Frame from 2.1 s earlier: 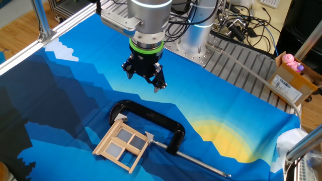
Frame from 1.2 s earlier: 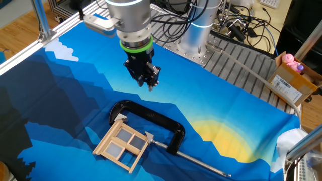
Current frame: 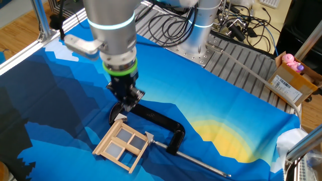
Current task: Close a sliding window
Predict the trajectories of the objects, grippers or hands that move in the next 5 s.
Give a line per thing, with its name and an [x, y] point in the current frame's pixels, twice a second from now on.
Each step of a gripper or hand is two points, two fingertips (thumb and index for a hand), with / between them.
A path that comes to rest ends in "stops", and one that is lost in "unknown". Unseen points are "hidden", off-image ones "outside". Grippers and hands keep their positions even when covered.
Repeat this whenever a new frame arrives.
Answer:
miniature wooden window frame: [122, 146] [122, 146] [122, 146] [122, 146] [122, 146] [122, 146] [122, 146] [122, 146] [121, 145] [117, 142] [113, 140]
sliding sash with frosted panes: [119, 143] [119, 143] [119, 143] [119, 143] [119, 143] [119, 143] [119, 143] [119, 143] [118, 142] [114, 139] [110, 137]
black C-clamp: [159, 129] [159, 129] [159, 129] [159, 129] [159, 129] [159, 129] [159, 129] [159, 129] [158, 128] [154, 126] [151, 124]
gripper: [129, 108]/[129, 108] [124, 115]/[124, 115] [125, 119]/[125, 119] [124, 121]/[124, 121] [124, 120]/[124, 120] [124, 120]/[124, 120] [115, 137]/[115, 137] [116, 141]/[116, 141] [118, 147]/[118, 147] [118, 152]/[118, 152] [115, 152]/[115, 152]

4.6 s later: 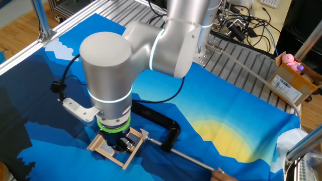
miniature wooden window frame: [117, 142] [112, 139] [111, 138] [109, 137] [107, 135] stops
sliding sash with frosted panes: [114, 139] [109, 136] [108, 135] [106, 134] [104, 132] [103, 131] [103, 131] [104, 132] [107, 133] stops
black C-clamp: [154, 126] [150, 124] [148, 123] [147, 122] [145, 121] stops
human hand: [212, 172]/[219, 168] [207, 174]/[214, 168] [207, 174]/[213, 169] [206, 174]/[212, 169] [205, 174]/[210, 168] stops
gripper: [118, 152]/[118, 152] [115, 152]/[115, 152] [109, 146]/[109, 146] [104, 144]/[104, 144] [105, 146]/[105, 146] [101, 141]/[101, 141] [101, 142]/[101, 142] [103, 143]/[103, 143] [108, 147]/[108, 147] [109, 146]/[109, 146] [108, 143]/[108, 143]

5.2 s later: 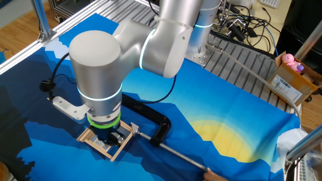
sliding sash with frosted panes: [108, 134] [111, 136] [112, 137] [112, 137] [112, 137] [114, 138] stops
gripper: [108, 145]/[108, 145] [113, 146]/[113, 146] [113, 146]/[113, 146] [112, 145]/[112, 145] [114, 147]/[114, 147] [117, 146]/[117, 146] [112, 144]/[112, 144] [104, 139]/[104, 139] [100, 139]/[100, 139] [101, 141]/[101, 141] [103, 143]/[103, 143]

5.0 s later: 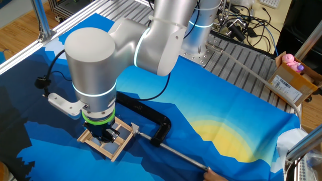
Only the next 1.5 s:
gripper: [103, 143]/[103, 143] [103, 141]/[103, 141] [102, 128]/[102, 128] [107, 115]/[107, 115]

